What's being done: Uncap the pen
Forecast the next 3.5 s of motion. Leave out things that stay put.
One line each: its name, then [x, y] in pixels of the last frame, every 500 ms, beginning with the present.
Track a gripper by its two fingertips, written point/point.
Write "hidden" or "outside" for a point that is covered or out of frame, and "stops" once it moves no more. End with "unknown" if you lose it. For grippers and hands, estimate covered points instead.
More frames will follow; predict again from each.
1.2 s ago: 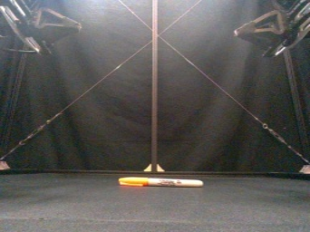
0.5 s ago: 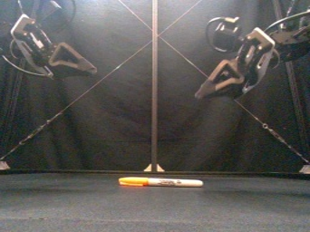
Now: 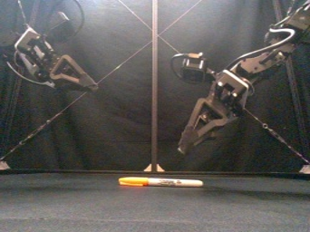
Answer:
marker pen with orange cap: [161, 182] [161, 182] [159, 182] [145, 148] [130, 125] [131, 107] stops
robot's left gripper: [88, 84]/[85, 79] [91, 94]/[82, 81] [92, 95]/[83, 83] [105, 103]/[99, 93] [110, 103]/[105, 92] [110, 103]/[106, 92] [108, 98]/[105, 88] [104, 99]/[102, 91]
robot's right gripper: [181, 126]/[179, 135] [179, 153]/[179, 159] [179, 166]/[179, 169] [165, 136]/[165, 139] [148, 115]/[148, 117] [149, 97]/[149, 101] stops

